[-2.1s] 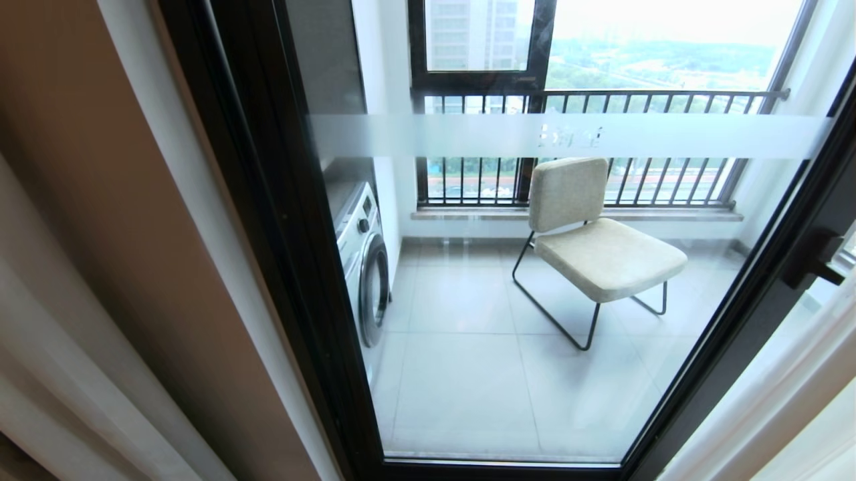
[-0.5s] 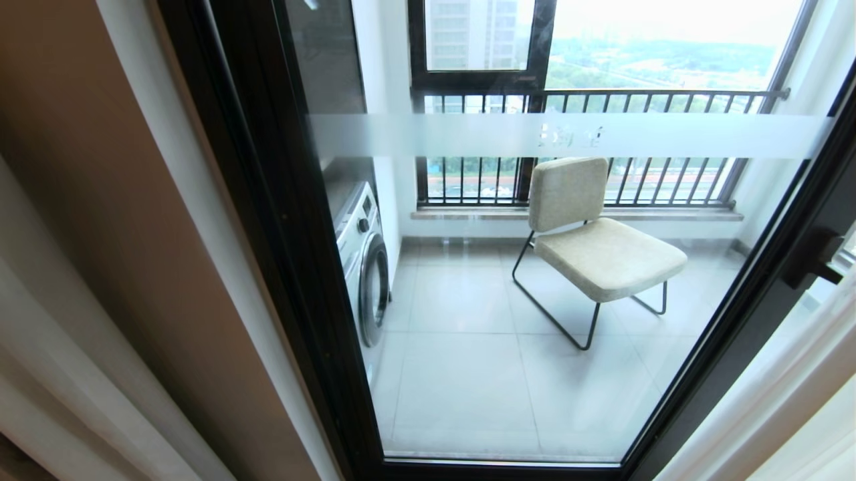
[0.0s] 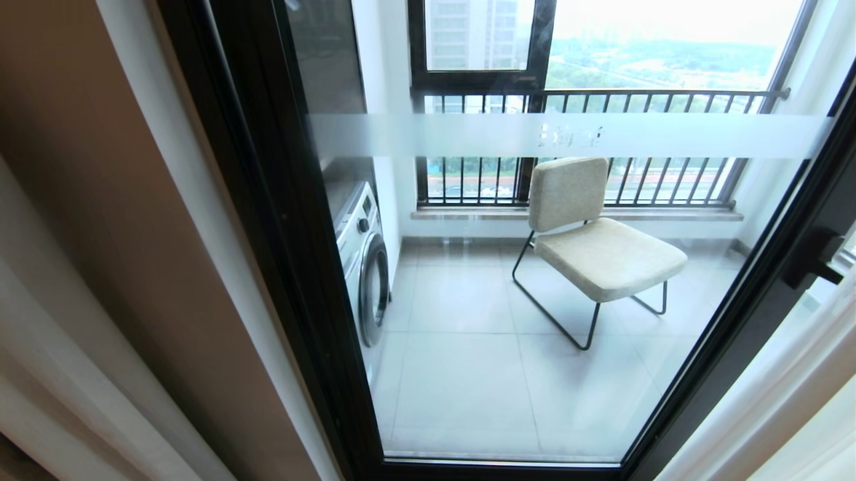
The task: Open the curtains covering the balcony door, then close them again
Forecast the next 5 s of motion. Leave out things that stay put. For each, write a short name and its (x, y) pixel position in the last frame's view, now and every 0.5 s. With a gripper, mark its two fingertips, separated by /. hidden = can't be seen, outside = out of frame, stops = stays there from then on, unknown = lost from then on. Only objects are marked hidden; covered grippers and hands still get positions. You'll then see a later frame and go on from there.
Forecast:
white sheer curtain panel: (71, 387) (71, 387) (71, 384) (71, 380) (71, 375) (70, 373) (70, 372) (74, 357) (84, 326) (94, 305) (103, 290)

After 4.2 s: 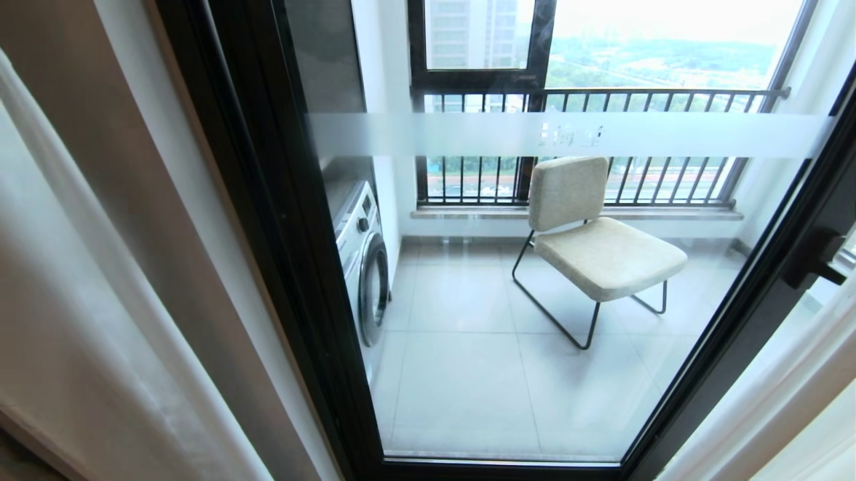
white sheer curtain panel: (88, 314) (98, 299) (107, 284) (113, 272) (113, 268) (113, 265) (115, 263) (117, 262) stops
left gripper: outside outside outside (12, 47)/(3, 27) (30, 88)/(12, 67) (35, 90)/(15, 66) stops

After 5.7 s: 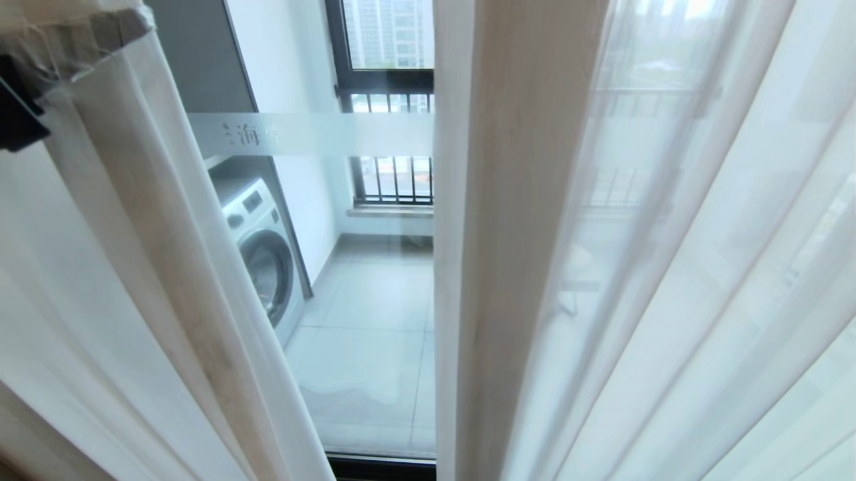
white sheer curtain panel: (130, 262) (129, 264) (129, 269) (127, 272) (128, 271) (129, 270) (140, 268) (167, 264) (210, 260) (187, 261) (132, 287)
left gripper: (37, 91)/(19, 64) (37, 89)/(18, 63) (39, 92)/(20, 65) (41, 93)/(21, 66) (37, 90)/(17, 63) (32, 87)/(13, 60) (57, 69)/(39, 43) (138, 29)/(119, 6) (306, 27)/(284, 6) (276, 37)/(255, 13) (122, 16)/(101, 3)

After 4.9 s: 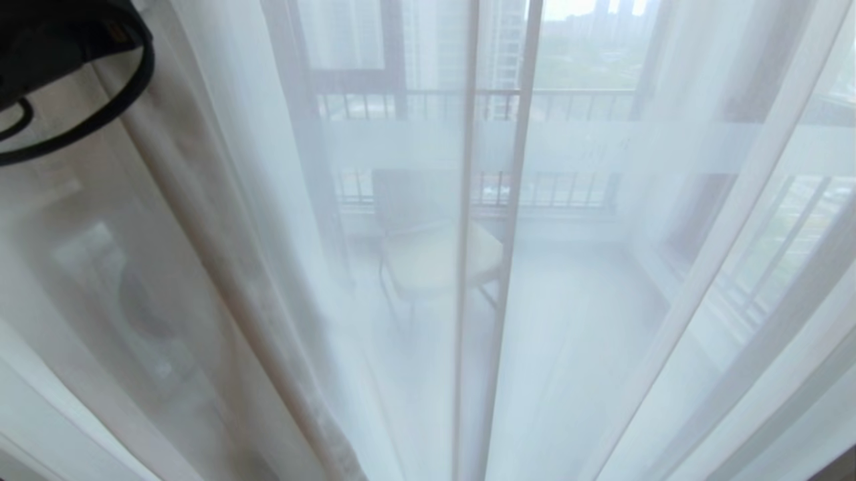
white sheer curtain panel: (140, 281) (92, 328) (79, 344) (80, 335) (79, 349) (79, 352) (81, 348) (83, 343) stops
left gripper: (139, 11)/(118, 0) (45, 35)/(24, 13) (24, 35)/(5, 13) outside outside outside outside outside outside outside outside

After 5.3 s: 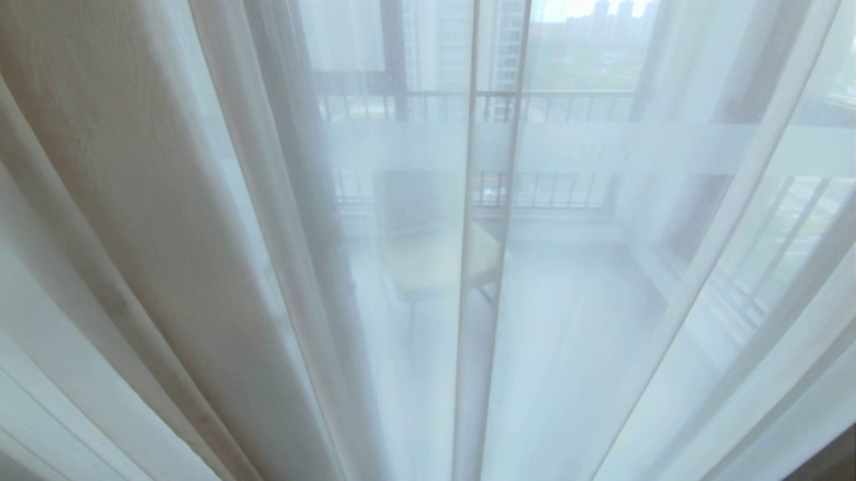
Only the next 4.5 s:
white sheer curtain panel: (83, 341) (83, 341) (83, 341) (83, 340) (84, 338) (110, 309) (136, 281) (164, 253) (214, 245) (264, 237)

